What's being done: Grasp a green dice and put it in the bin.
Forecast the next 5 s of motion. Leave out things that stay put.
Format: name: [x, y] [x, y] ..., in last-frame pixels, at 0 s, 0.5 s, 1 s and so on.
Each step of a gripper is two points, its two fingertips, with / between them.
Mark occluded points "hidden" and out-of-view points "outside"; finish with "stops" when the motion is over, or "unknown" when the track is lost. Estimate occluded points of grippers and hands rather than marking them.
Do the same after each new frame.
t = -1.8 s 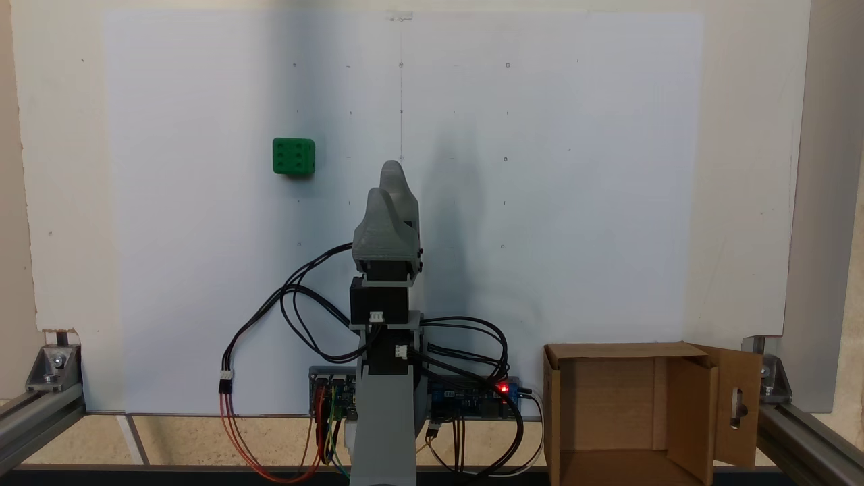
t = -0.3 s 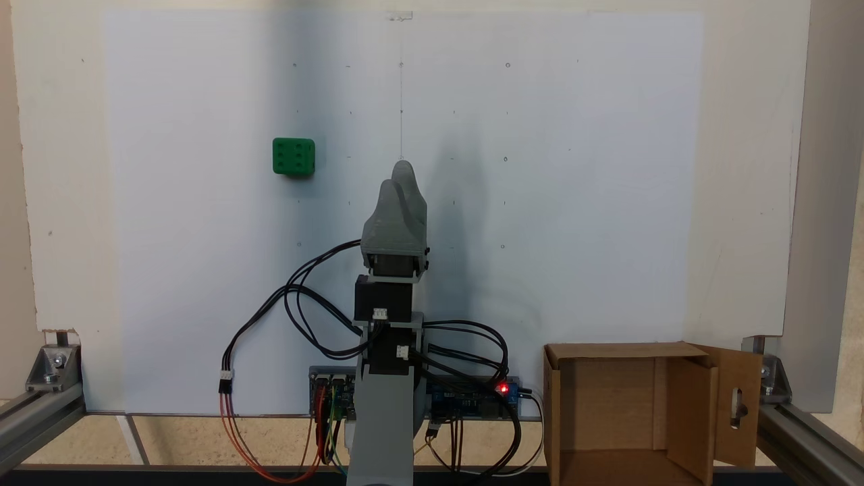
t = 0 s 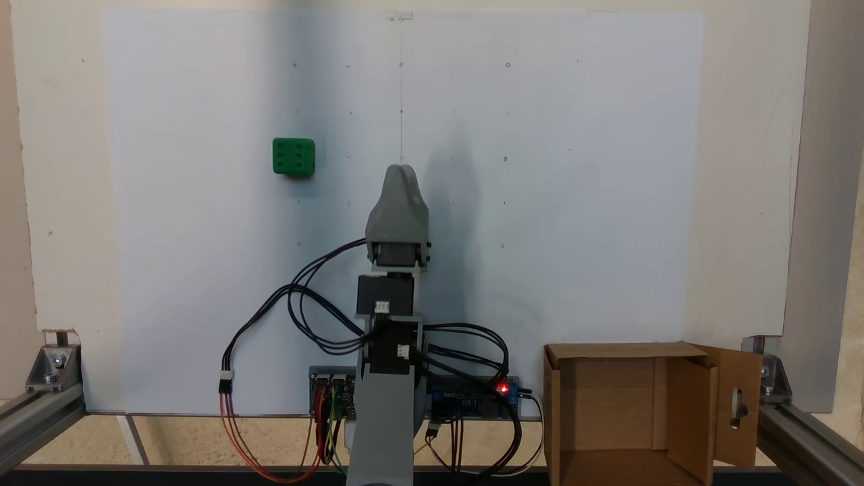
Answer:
gripper: [378, 184]/[393, 174] [337, 110]/[353, 135] [278, 86]/[294, 143] [254, 87]/[258, 149] [244, 92]/[250, 151] [252, 92]/[256, 149] [259, 90]/[262, 145] [278, 101]/[280, 154] [280, 103]/[282, 154] [280, 112]/[282, 154] [280, 118]/[280, 144]

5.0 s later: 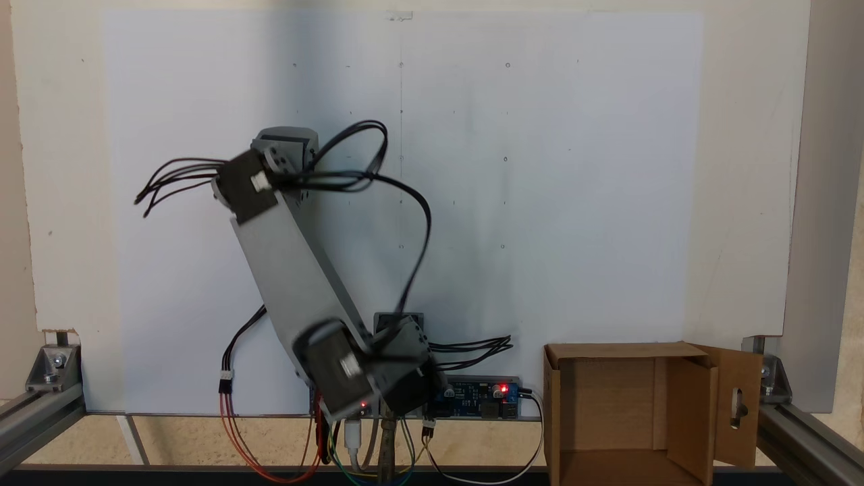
green dice: hidden hidden [520, 261] [573, 335] [627, 399] [639, 409] [628, 377] stops
gripper: [280, 118]/[280, 144] [294, 127]/[291, 155] [499, 147]/[478, 167] [657, 344]/[627, 350] [713, 416]/[683, 417] [709, 413]/[681, 417] [755, 355]/[703, 371] [699, 129]/[650, 160] [332, 93]/[351, 131] [384, 143]/[392, 174] [381, 168]/[391, 173]

